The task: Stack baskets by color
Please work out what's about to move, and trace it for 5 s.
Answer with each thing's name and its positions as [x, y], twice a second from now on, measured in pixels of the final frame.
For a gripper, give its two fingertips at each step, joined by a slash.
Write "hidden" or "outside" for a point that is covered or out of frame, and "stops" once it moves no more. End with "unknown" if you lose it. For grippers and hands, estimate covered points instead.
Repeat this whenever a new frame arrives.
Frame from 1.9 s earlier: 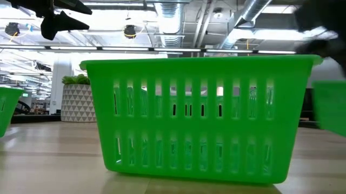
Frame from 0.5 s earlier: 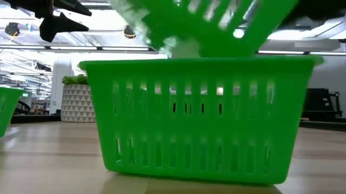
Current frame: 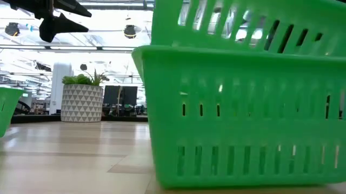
green plastic basket: [257, 116] [253, 99] [246, 99] [250, 112] [250, 112] [250, 112] [255, 114] [235, 115] [214, 116] [197, 116] [197, 116]
green plastic basket: [258, 62] [258, 74] [251, 81] [250, 94] [250, 94] [250, 94] [255, 98] [235, 103] [214, 108] [197, 113] [197, 113]
robot's left gripper: [88, 30]/[91, 17] [87, 33]/[90, 21] [87, 33]/[90, 21] [87, 33]/[90, 21] [86, 35]/[90, 23] [86, 35]/[89, 24] [86, 36]/[89, 24] [86, 36]/[89, 25] [86, 36]/[89, 25] [86, 36]/[89, 25] [89, 29]/[92, 15]
robot's right gripper: [259, 75]/[262, 77] [265, 94]/[272, 98] [250, 78]/[264, 88] [226, 20]/[241, 39] [250, 71]/[265, 82] [252, 84]/[267, 92] [252, 107]/[264, 111] [236, 116]/[237, 116] [206, 116]/[207, 115] [199, 106]/[207, 106] [153, 32]/[163, 39]

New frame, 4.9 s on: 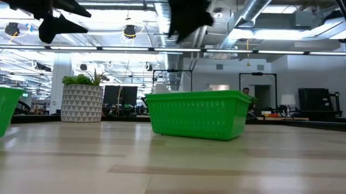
green plastic basket: [197, 116] [197, 116] [197, 116] [197, 116] [197, 116] [197, 116] [197, 116] [197, 116] [196, 116] [195, 116] [190, 117]
green plastic basket: [197, 113] [197, 113] [197, 113] [197, 113] [197, 113] [197, 113] [197, 113] [197, 113] [196, 113] [195, 113] [190, 113]
green plastic basket: [6, 110] [6, 110] [6, 110] [7, 110] [8, 109] [10, 110] [48, 40] [169, 6] [198, 34] [199, 75] [187, 80]
robot's left gripper: [88, 31]/[91, 18] [91, 22]/[94, 6] [91, 21]/[94, 5] [91, 21]/[94, 5] [91, 21]/[94, 5] [91, 21]/[94, 5] [91, 21]/[94, 5] [91, 21]/[94, 6] stops
robot's right gripper: [170, 41]/[178, 45] [88, 34]/[102, 45] [19, 52]/[43, 63] [6, 75]/[31, 82] outside/[21, 81] [7, 100]/[22, 102] [63, 46]/[64, 46] outside [258, 34]/[258, 34] [227, 70]/[227, 70] [218, 72]/[218, 72]

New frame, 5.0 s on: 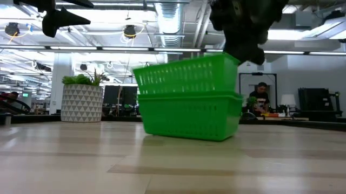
green plastic basket: [190, 117] [193, 116] [194, 109] [196, 117] stops
green plastic basket: [190, 113] [193, 112] [194, 105] [196, 113] stops
green plastic basket: [187, 80] [194, 100] [195, 97] [197, 101] [196, 107] stops
robot's left gripper: [90, 22]/[94, 8] [90, 22]/[94, 9] [90, 22]/[94, 9] [90, 22]/[94, 9] [90, 22]/[94, 9] [90, 23]/[94, 11] [86, 18]/[88, 5] [76, 35]/[80, 26] [84, 50]/[84, 39] [88, 44]/[81, 31] [84, 38]/[71, 25]
robot's right gripper: [218, 72]/[218, 72] [225, 97]/[226, 97] [223, 100]/[226, 105] [220, 77]/[225, 87] [219, 49]/[222, 61] outside outside [269, 1]/[261, 14] [276, 19]/[268, 31] [279, 25]/[270, 36] [281, 41]/[272, 51]

